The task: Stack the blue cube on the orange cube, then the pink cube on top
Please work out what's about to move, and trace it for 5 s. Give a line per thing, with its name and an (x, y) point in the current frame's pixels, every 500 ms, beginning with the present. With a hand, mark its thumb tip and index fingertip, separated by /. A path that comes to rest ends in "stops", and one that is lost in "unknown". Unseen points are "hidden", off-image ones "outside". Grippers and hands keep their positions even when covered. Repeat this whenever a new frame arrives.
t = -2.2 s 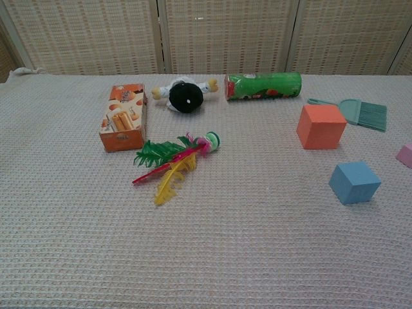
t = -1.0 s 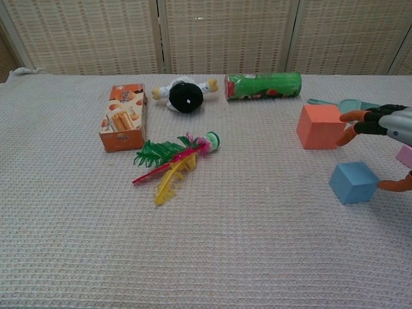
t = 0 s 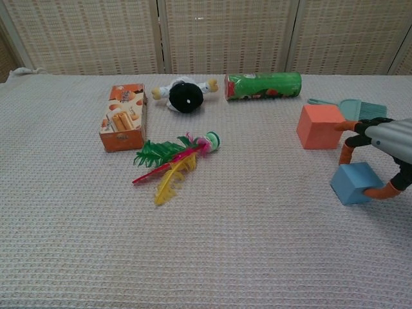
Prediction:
blue cube: (357, 183) (375, 113) (348, 86) (334, 96) (333, 101) (334, 99) (335, 101) stops
right robot hand: (364, 192)/(335, 127) (383, 120)/(358, 55) (356, 91)/(332, 35) (341, 100)/(318, 51) (339, 105)/(318, 58) (340, 103)/(321, 55) (341, 105)/(324, 57) (339, 106)/(323, 59) (344, 102)/(325, 57) (377, 110)/(355, 63) (411, 154)/(402, 94)

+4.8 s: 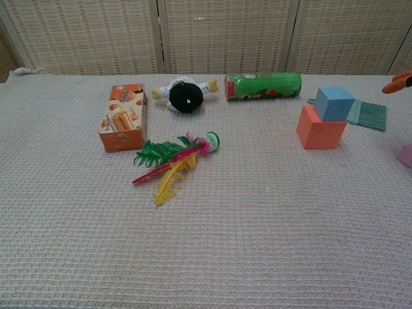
pink cube: (409, 156) (409, 156) (410, 157) (411, 152) (408, 116) (389, 66) (357, 59) (348, 73) (341, 76) (341, 82) (342, 84)
right robot hand: (411, 132)/(392, 80) (411, 176)/(409, 109) (411, 171)/(397, 112) (411, 160)/(394, 104) (410, 122)/(399, 70) (394, 71)/(380, 28) (361, 63)/(343, 24) (353, 77)/(332, 37) (345, 80)/(326, 40) (345, 86)/(326, 46) (346, 88)/(326, 48)

